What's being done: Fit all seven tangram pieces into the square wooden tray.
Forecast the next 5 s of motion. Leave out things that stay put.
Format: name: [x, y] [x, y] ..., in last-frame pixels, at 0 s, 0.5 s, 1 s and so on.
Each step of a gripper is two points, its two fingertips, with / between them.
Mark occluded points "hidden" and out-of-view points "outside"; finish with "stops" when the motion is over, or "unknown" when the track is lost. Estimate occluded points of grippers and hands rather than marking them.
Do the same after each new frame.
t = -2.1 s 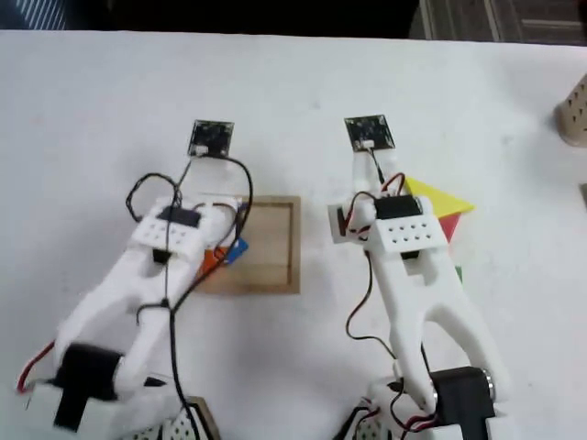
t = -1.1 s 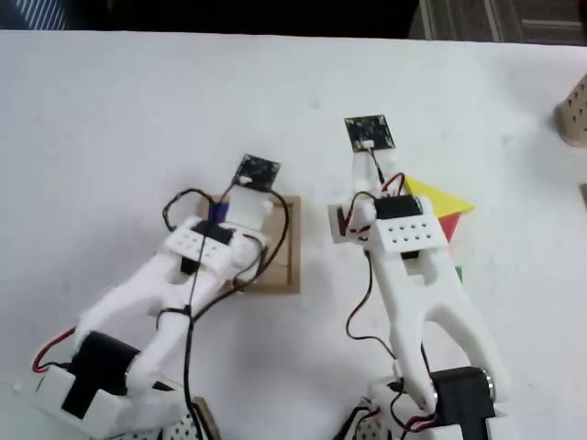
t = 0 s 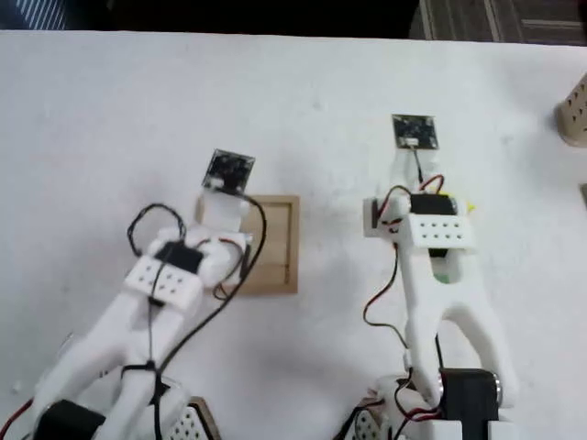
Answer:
small tan triangle: hidden hidden hidden hidden hidden hidden hidden [392, 227] [391, 248] [390, 262] [379, 271]
large red triangle: [429, 236] [429, 236] [429, 236] [429, 236] [429, 236] [429, 236] [429, 237] [431, 241] [437, 248] [441, 253] [441, 253]
left gripper: [220, 248]/[228, 251] [161, 234]/[171, 235] [154, 231]/[163, 231] [158, 225]/[167, 225] stops
right gripper: [396, 223]/[406, 223] [417, 220]/[427, 221] [413, 218]/[423, 218] [405, 215]/[416, 212] [404, 215]/[414, 212] [405, 216]/[415, 214] [406, 216]/[416, 216] [405, 224]/[416, 225] [403, 243]/[413, 244] [402, 255]/[412, 256] [393, 263]/[403, 263]

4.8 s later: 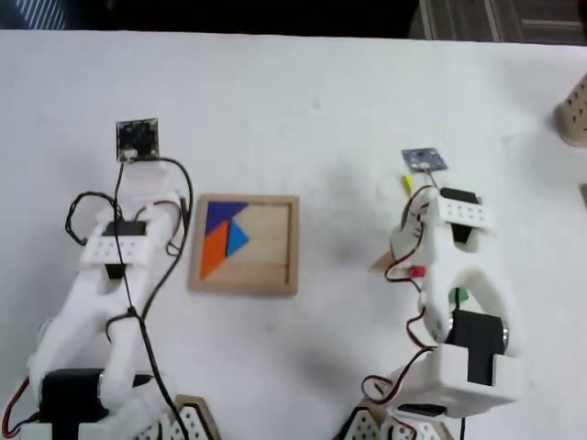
small tan triangle: [388, 264] [365, 282] hidden hidden hidden hidden hidden hidden [359, 251] [312, 242] [264, 234]
right gripper: [402, 258]/[412, 258] [380, 272]/[390, 269] [375, 274]/[381, 266] [370, 276]/[372, 263] [366, 277]/[366, 260] [365, 276]/[365, 257] [364, 273]/[366, 257] [362, 266]/[372, 254] [350, 245]/[365, 240] [304, 237]/[321, 235] [259, 229]/[276, 230]

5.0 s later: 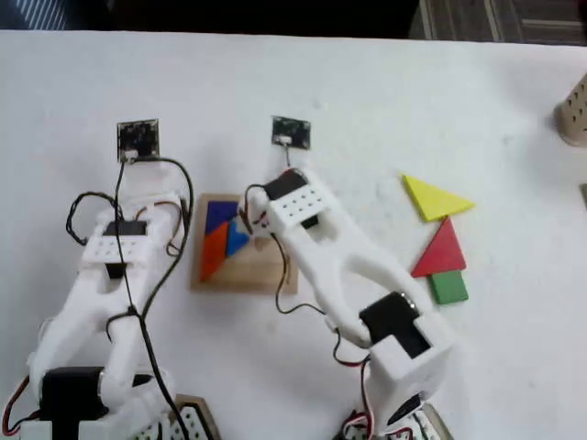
small tan triangle: [264, 234] [265, 230] [267, 228] [267, 228] [267, 228] [266, 225] [264, 219] [261, 215] stops
left gripper: [158, 224]/[167, 224] [158, 224]/[167, 224] [172, 235]/[182, 236] [251, 277]/[259, 282] [251, 270]/[259, 274] [244, 258]/[252, 262] [233, 246]/[242, 249] [238, 247]/[246, 250] [254, 256]/[262, 259] [241, 241]/[249, 244] [231, 228]/[240, 230]
right gripper: [259, 229]/[276, 230] [257, 221]/[278, 223] [336, 196]/[356, 198] [346, 195]/[366, 198] stops

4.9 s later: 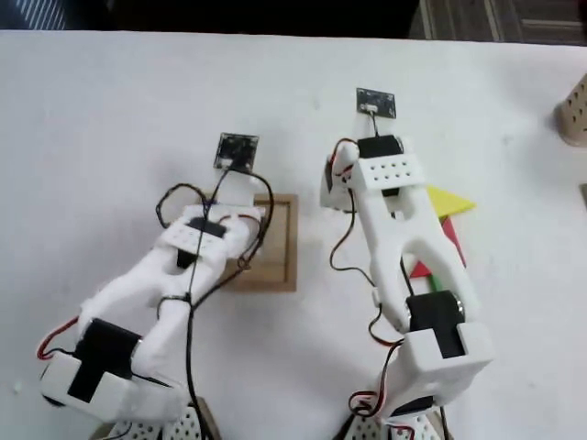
left gripper: [230, 230]/[238, 232] [236, 222]/[245, 223] [238, 219]/[248, 221] [189, 211]/[198, 212] [138, 197]/[147, 195] [125, 189]/[134, 187] stops
right gripper: [344, 198]/[364, 201] [344, 198]/[364, 201] [344, 196]/[362, 198] [340, 197]/[354, 198] [293, 216]/[304, 214] [254, 232]/[263, 228] [269, 217]/[278, 214] [254, 255]/[263, 251] [245, 261]/[254, 257] [299, 245]/[309, 242] [392, 236]/[407, 234]

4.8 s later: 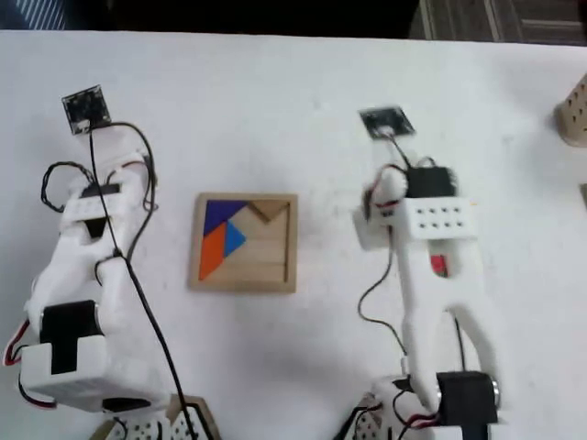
green square: hidden hidden hidden [447, 286] [441, 279] [436, 272] [349, 243] hidden [266, 237] [266, 237] hidden
left gripper: [125, 188]/[134, 186] [125, 188]/[134, 186] [125, 189]/[135, 187] [126, 189]/[135, 187] [126, 189]/[135, 187] [126, 189]/[135, 187] [126, 189]/[135, 187] [126, 189]/[135, 187] [126, 189]/[135, 187] [142, 195]/[151, 194] [201, 227]/[210, 228]
right gripper: [385, 227]/[397, 225] [401, 248]/[421, 247] [417, 269]/[444, 270] [429, 283]/[462, 287] [426, 275]/[457, 279] [423, 266]/[452, 271] [337, 245]/[365, 236] [260, 241]/[284, 225] [254, 242]/[281, 222] [338, 227]/[366, 216] [360, 222]/[389, 214]

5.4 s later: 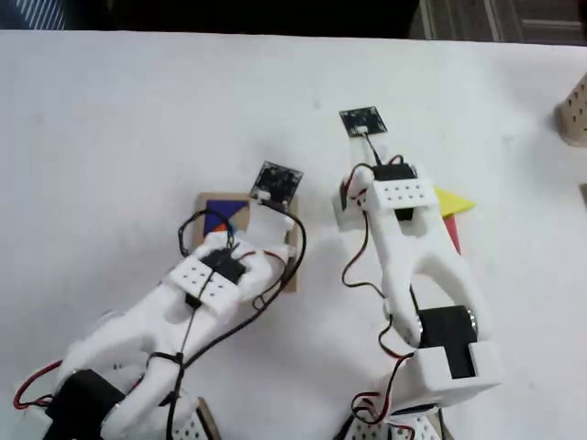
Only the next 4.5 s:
left gripper: [256, 258]/[264, 261] [247, 258]/[255, 261] [239, 242]/[248, 245] [239, 247]/[247, 250] [241, 251]/[249, 254] [248, 248]/[256, 252] [245, 248]/[253, 251] [258, 264]/[266, 269] [252, 249]/[260, 252] [238, 237]/[247, 240]

